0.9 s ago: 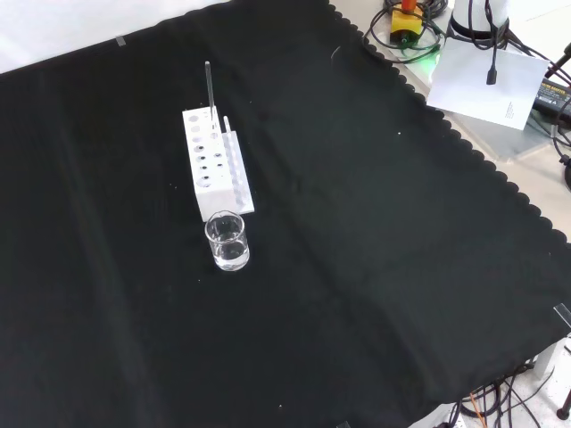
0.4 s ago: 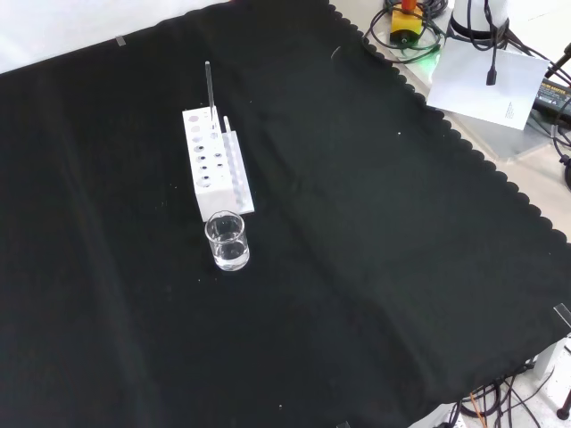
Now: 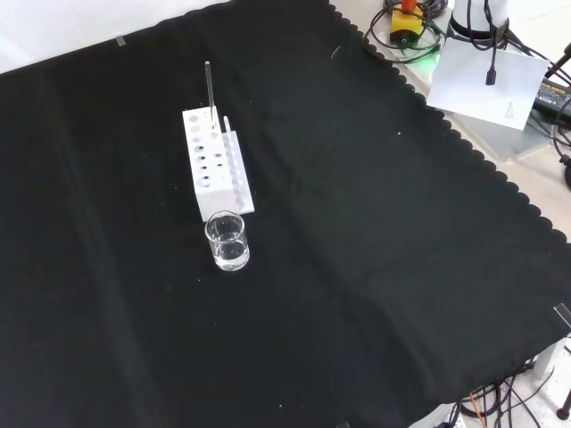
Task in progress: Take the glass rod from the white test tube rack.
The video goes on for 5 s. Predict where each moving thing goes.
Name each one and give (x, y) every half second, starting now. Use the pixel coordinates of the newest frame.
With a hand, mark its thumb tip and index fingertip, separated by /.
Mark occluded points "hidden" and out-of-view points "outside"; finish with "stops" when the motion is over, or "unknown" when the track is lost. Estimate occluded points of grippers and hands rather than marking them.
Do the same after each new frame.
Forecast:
white and black robot hand: outside outside outside outside outside (208, 29)/(156, 22) (210, 39)/(161, 35) (215, 56)/(170, 52) (220, 75)/(183, 74) (216, 78)/(194, 80) (212, 78)/(196, 80)

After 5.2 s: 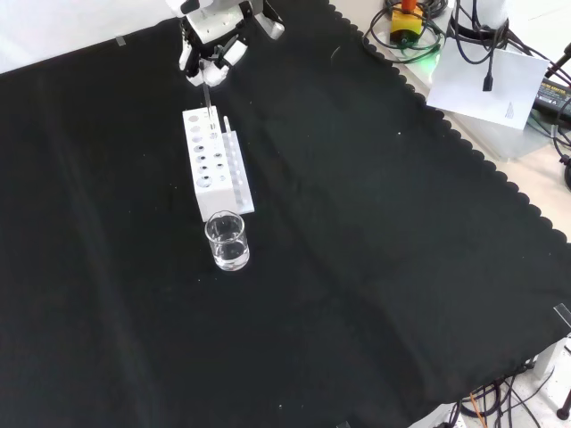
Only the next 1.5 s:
clear glass rod: (209, 108) (206, 95) (204, 72) (202, 48)
white and black robot hand: (211, 78)/(196, 79) (208, 65)/(194, 68) outside outside

